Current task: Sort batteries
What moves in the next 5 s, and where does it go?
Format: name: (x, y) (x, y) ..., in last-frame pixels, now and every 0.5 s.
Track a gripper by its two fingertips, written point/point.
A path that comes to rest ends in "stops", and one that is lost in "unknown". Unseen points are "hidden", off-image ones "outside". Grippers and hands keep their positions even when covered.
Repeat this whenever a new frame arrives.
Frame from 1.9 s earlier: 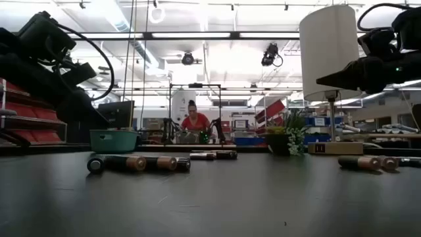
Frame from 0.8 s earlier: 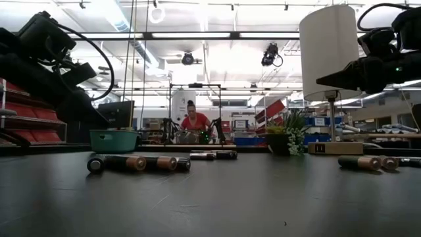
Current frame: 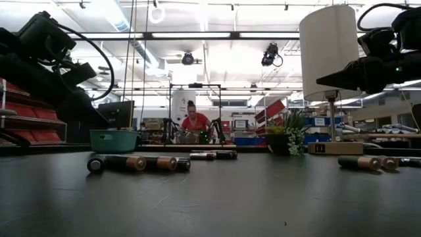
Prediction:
left gripper: (108, 126)/(109, 123) (108, 126)/(109, 123) (108, 126)/(110, 123) (116, 109)/(117, 107) (126, 78)/(126, 76) (127, 44)/(127, 42) (125, 46)/(125, 44) (124, 46)/(124, 44) (135, 39)/(135, 37) (156, 18)/(157, 13) (189, 11)/(191, 5)
right gripper: (316, 82)/(316, 80) (316, 82)/(316, 80) (316, 82)/(316, 80) (316, 80)/(316, 78) (316, 74)/(316, 71) (318, 55)/(319, 51) (324, 35)/(326, 30) (323, 43)/(324, 40) (326, 36)/(327, 32) (327, 33)/(329, 28) (316, 32)/(318, 26)

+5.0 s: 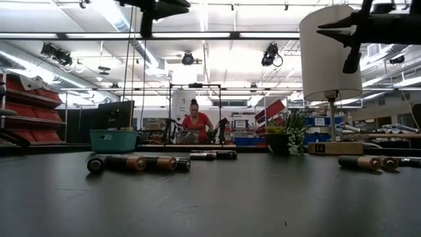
slim black and copper battery: (202, 157) (202, 157) (202, 157) (202, 157) (202, 157) (202, 157) (201, 157) (193, 130) (177, 92) (135, 103) (118, 122)
left gripper: (189, 11)/(191, 5) (197, 39)/(200, 33) (197, 82)/(199, 78) (200, 121)/(202, 117) (204, 142)/(206, 138) (206, 153)/(209, 150) (202, 161)/(205, 158) (194, 133)/(196, 131) (179, 94)/(181, 92) (137, 105)/(139, 103) (116, 124)/(122, 123)
right gripper: (316, 32)/(318, 26) (311, 37)/(312, 32) (305, 36)/(306, 30) (302, 25)/(304, 19) (301, 21)/(302, 16) (299, 23)/(300, 17) (299, 23)/(299, 16) (298, 18)/(299, 12) (298, 14)/(299, 8) (296, 17)/(297, 11) (287, 19)/(288, 13)

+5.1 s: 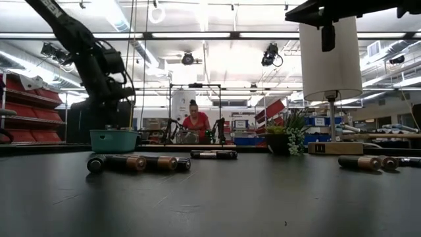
black and copper battery: (109, 161) (109, 161) (109, 161) (109, 161) (109, 161) (109, 161) (109, 161) (109, 161) (109, 161) (109, 153) (91, 60)
left gripper: (111, 130)/(118, 128) (130, 104)/(138, 103) (131, 86)/(141, 85) (123, 75)/(135, 74) (135, 120)/(140, 118) (144, 145)/(148, 143) (135, 155)/(140, 151) (121, 163)/(128, 159) (114, 168)/(122, 164) (111, 160)/(117, 156) (88, 66)/(95, 63)

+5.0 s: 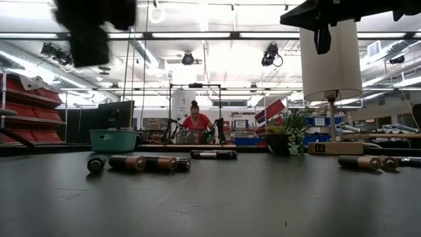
left gripper: (88, 66)/(95, 63) outside outside outside outside outside outside (145, 91)/(159, 76) (124, 115)/(149, 108) (95, 137)/(124, 133) (92, 150)/(121, 147)
right gripper: (280, 23)/(280, 17) (279, 21)/(280, 15) (279, 19)/(280, 13) (279, 18)/(280, 13) (279, 18)/(280, 13) (279, 18)/(280, 13) (281, 23)/(281, 17) (284, 22)/(283, 18) (291, 9)/(289, 5) outside outside

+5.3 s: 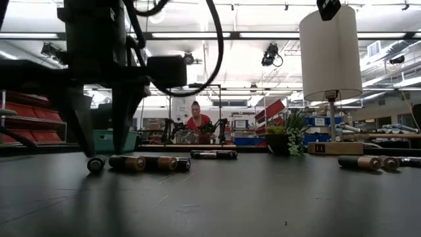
black and copper battery: (97, 164) (98, 164) (98, 134) (63, 36) hidden hidden hidden hidden hidden hidden hidden
black and copper battery: (127, 163) (143, 163) (147, 163) stops
black and copper battery: (158, 163) (166, 163) (169, 163) stops
slim black and copper battery: (177, 164) (182, 164) (185, 164) stops
left gripper: (91, 157)/(118, 155) (91, 171)/(110, 170) (95, 142)/(108, 140) (61, 41)/(71, 38) outside outside outside outside (171, 85)/(189, 76) (188, 98)/(200, 91) (196, 113)/(202, 109)

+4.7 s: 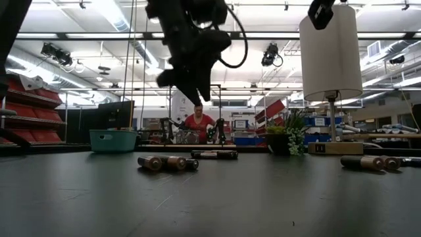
black and copper battery: (201, 154) (201, 154) (201, 154) (201, 154) (196, 154) (166, 118) (131, 74) hidden hidden hidden hidden
black and copper battery: (227, 155) (227, 155) (227, 155) (227, 155) (229, 155) (238, 154) (250, 154) (259, 153) (268, 153) (276, 152) (278, 152)
black and copper battery: (221, 153) (221, 153) (221, 153) (221, 153) (234, 153) (254, 153) (275, 152) hidden hidden hidden hidden
left gripper: (199, 107)/(208, 101) (193, 118)/(199, 115) (196, 136)/(201, 135) (197, 155)/(202, 153) (191, 158)/(195, 155) (162, 122)/(166, 120) (127, 78)/(132, 75) outside outside outside outside
right gripper: outside (287, 30)/(286, 26) (287, 35)/(286, 31) (288, 33)/(288, 29) (288, 33)/(288, 28) (289, 35)/(288, 30) (289, 36)/(289, 32) (286, 37)/(285, 33) (281, 38)/(281, 34) (277, 39)/(277, 35) (274, 41)/(274, 38)

